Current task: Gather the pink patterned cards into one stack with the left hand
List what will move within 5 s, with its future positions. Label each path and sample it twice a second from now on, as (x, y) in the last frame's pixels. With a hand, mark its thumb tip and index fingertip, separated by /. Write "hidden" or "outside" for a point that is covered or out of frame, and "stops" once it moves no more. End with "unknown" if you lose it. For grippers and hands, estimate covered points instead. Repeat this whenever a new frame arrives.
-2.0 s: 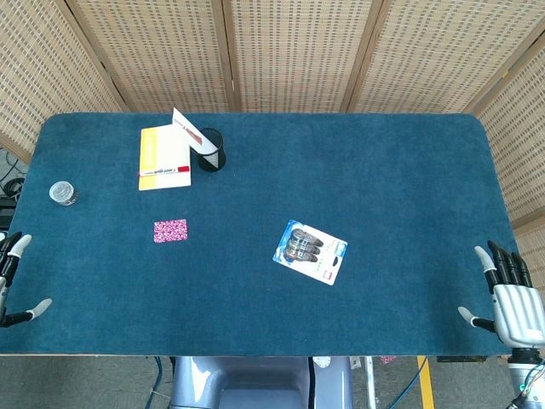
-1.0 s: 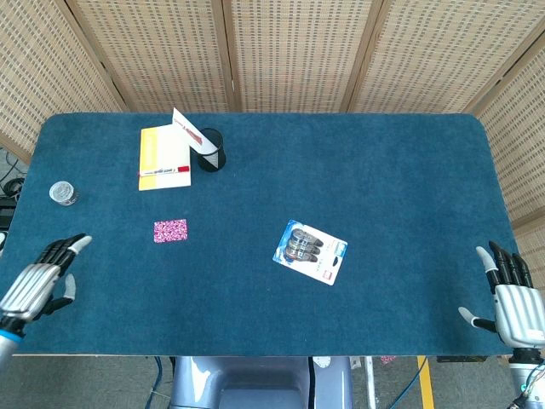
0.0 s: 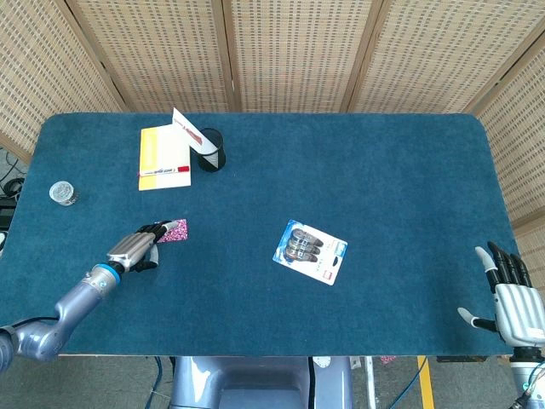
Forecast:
pink patterned card: (170, 231) (170, 231) (174, 234) (188, 253) (201, 273) stops
pink patterned card: hidden hidden hidden (171, 231) (171, 231) (171, 231) (167, 230) (147, 223) (134, 220) stops
left robot hand: (155, 247)/(177, 223) (166, 253)/(189, 233) (172, 262)/(196, 242) (182, 281)/(209, 262) (184, 288)/(213, 268) (163, 256)/(186, 234) (163, 252)/(186, 231) (146, 245)/(166, 224) (138, 244)/(149, 210) (148, 244)/(152, 204) (158, 241)/(163, 211)

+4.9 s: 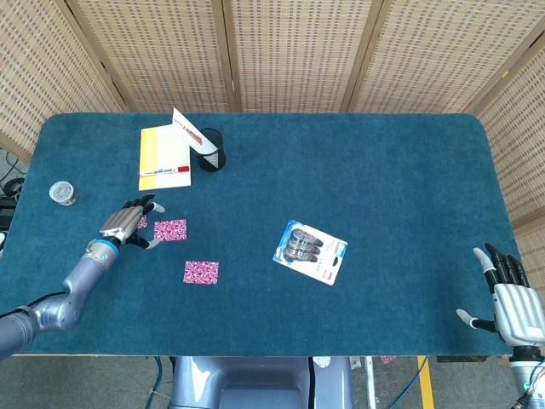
pink patterned card: (170, 231) (170, 231) (170, 231) (170, 231) (171, 230) (171, 226) (183, 234) (201, 253) (202, 270) (204, 273) (205, 273)
left robot hand: (158, 240)/(163, 210) (158, 243)/(163, 215) (162, 243)/(166, 216) (166, 242)/(168, 218) (167, 241)/(169, 218) (167, 238)/(169, 216) (179, 245)/(181, 223) (196, 265)/(199, 242) (196, 281)/(200, 258) (197, 284)/(203, 258) (193, 283)/(201, 249)

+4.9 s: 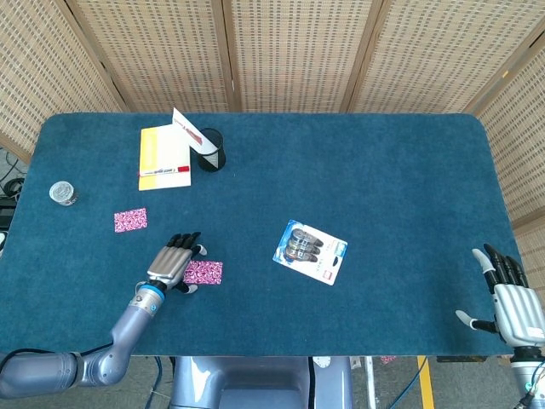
pink patterned card: (130, 220) (130, 220) (130, 220) (130, 220) (130, 220) (130, 220) (130, 220) (131, 220) (132, 219) (140, 219) (166, 233)
left robot hand: (197, 286)/(205, 254) (182, 273)/(190, 236) (128, 246)/(127, 210) (123, 237)/(120, 204) (127, 234)/(124, 207) (128, 233)/(126, 208) (129, 232)/(127, 209) (129, 231)/(129, 210) (130, 230)/(129, 209) (138, 230)/(138, 209) (162, 244)/(166, 222)

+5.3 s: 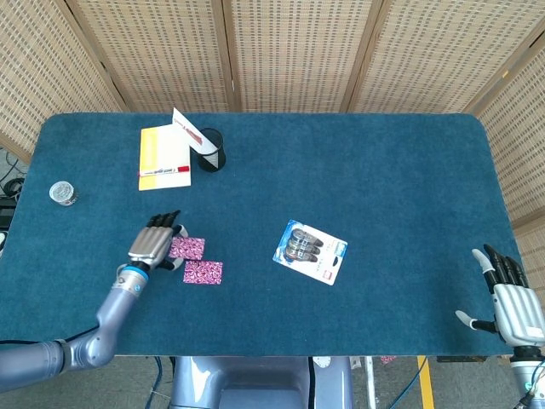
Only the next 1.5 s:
pink patterned card: (186, 248) (201, 271) stops
left robot hand: (181, 259)/(186, 236) (196, 280)/(202, 258) (195, 285)/(201, 259) (188, 280)/(197, 236)

